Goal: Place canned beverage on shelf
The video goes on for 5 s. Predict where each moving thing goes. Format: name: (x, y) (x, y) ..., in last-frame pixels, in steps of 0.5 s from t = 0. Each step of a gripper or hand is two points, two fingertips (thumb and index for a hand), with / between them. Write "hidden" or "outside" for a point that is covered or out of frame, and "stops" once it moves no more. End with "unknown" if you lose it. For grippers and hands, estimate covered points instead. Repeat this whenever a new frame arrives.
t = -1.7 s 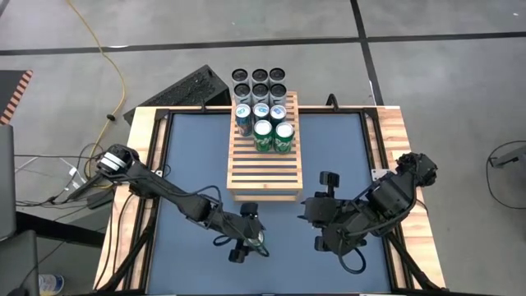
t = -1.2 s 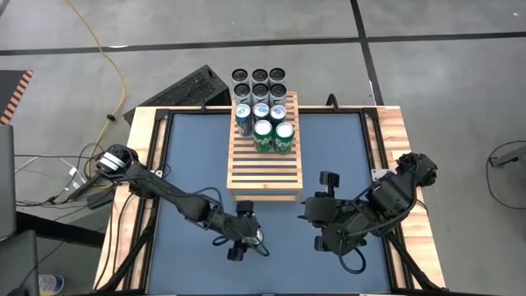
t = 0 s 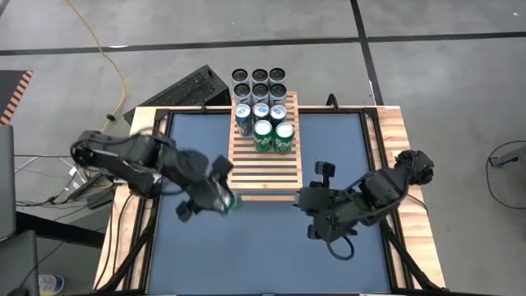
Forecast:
green soda can: (229, 201) (231, 188) (233, 175) (233, 169) (233, 169) (233, 169) (233, 169) (233, 169) (235, 169) stops
robot's left gripper: (233, 198)/(221, 213) (235, 157)/(225, 170) (219, 136)/(215, 145) (203, 150)/(203, 151) (221, 183)/(221, 183) (229, 208)/(230, 222) (212, 178)/(220, 196) (215, 171)/(224, 188) (223, 163)/(229, 181) (230, 163)/(234, 181) (236, 163)/(239, 181)
robot's right gripper: (298, 199)/(299, 191) (291, 175)/(293, 169) (290, 168)/(292, 161) (290, 162)/(292, 155) (290, 160)/(292, 154) (290, 160)/(292, 153) (289, 152)/(292, 145) (290, 147)/(292, 141) (288, 148)/(290, 141) stops

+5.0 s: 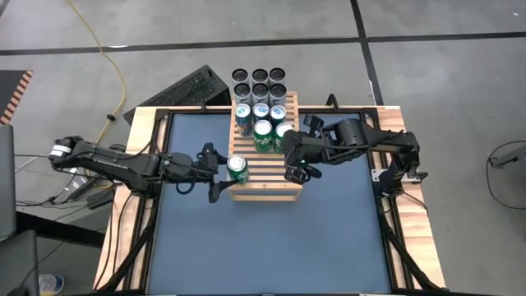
green soda can: (238, 169) (240, 168) (233, 174) (228, 161) (228, 150) (232, 143) (233, 139) stops
robot's left gripper: (236, 163)/(239, 181) (239, 165)/(242, 180) (233, 168)/(232, 185) (231, 157)/(226, 172) (228, 141)/(224, 156) (234, 140)/(230, 154) (234, 134)/(232, 150) (226, 129)/(226, 146) (214, 128)/(217, 141) (215, 134)/(215, 134) (221, 141)/(221, 141)
robot's right gripper: (287, 150)/(289, 144) (287, 148)/(289, 142) (276, 158)/(277, 151) (274, 158)/(275, 152) (274, 157)/(276, 150) (274, 156)/(276, 149) (274, 159)/(276, 153) (276, 160)/(278, 153) (275, 165)/(276, 159) (274, 157)/(277, 151) (274, 155)/(276, 149)

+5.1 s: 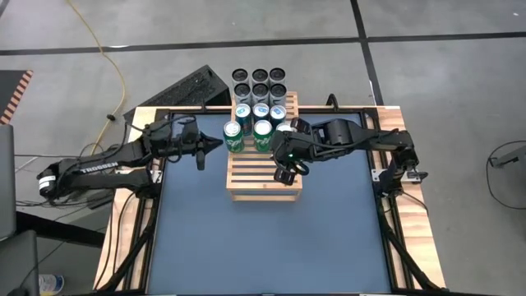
robot's left gripper: (223, 142)/(223, 142) (225, 137)/(225, 137) (228, 133)/(228, 133) (227, 132)/(227, 132) (228, 133)/(228, 133) (229, 136)/(229, 136) (231, 142)/(231, 142) (231, 143)/(231, 143) (224, 135)/(224, 135) (230, 158)/(230, 158) (236, 153)/(236, 153)
robot's right gripper: (274, 155)/(276, 149) (274, 154)/(277, 148) (271, 155)/(273, 149) (247, 147)/(247, 138) (238, 141)/(238, 120) (237, 139)/(236, 119) (238, 139)/(238, 120) (240, 139)/(241, 120) (241, 147)/(241, 129) stops

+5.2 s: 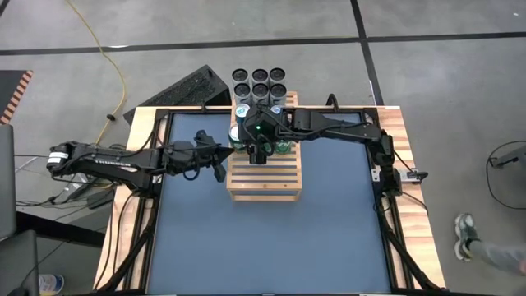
passerby's hand: outside (502, 178)/(501, 184) (457, 101)/(456, 109) outside (470, 79)/(468, 86) (441, 80)/(440, 87) (424, 59)/(422, 67) (398, 45)/(398, 52) (339, 29)/(343, 37) (283, 9)/(287, 16) outside
robot's left gripper: (235, 149)/(235, 149) (231, 143)/(231, 143) (228, 136)/(228, 136) (228, 136)/(228, 136) (231, 135)/(231, 135) (218, 126)/(218, 126) (172, 125)/(172, 125) (143, 135)/(143, 135) (157, 143)/(157, 143) (181, 153)/(181, 153) (200, 171)/(200, 171)
robot's right gripper: (242, 147)/(242, 128) (244, 149)/(245, 131) (244, 146)/(245, 127) (242, 129)/(247, 109) (248, 127)/(252, 106) (273, 117)/(281, 94) (362, 129)/(364, 107) (370, 130)/(370, 109) (376, 135)/(374, 119) (362, 141)/(364, 128) (339, 160)/(342, 148)

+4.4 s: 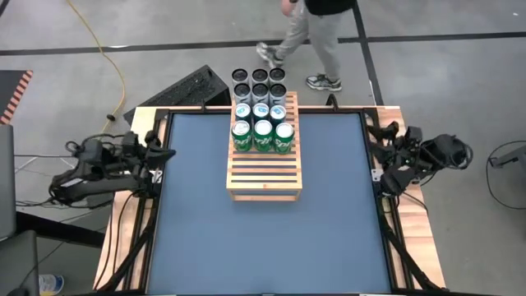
robot's left gripper: (176, 152)/(176, 152) (196, 167)/(196, 167) (207, 176)/(207, 176) (207, 181)/(207, 181) stops
robot's right gripper: (365, 141)/(366, 127) (343, 156)/(346, 144) (335, 163)/(339, 151) (332, 166)/(336, 156) stops

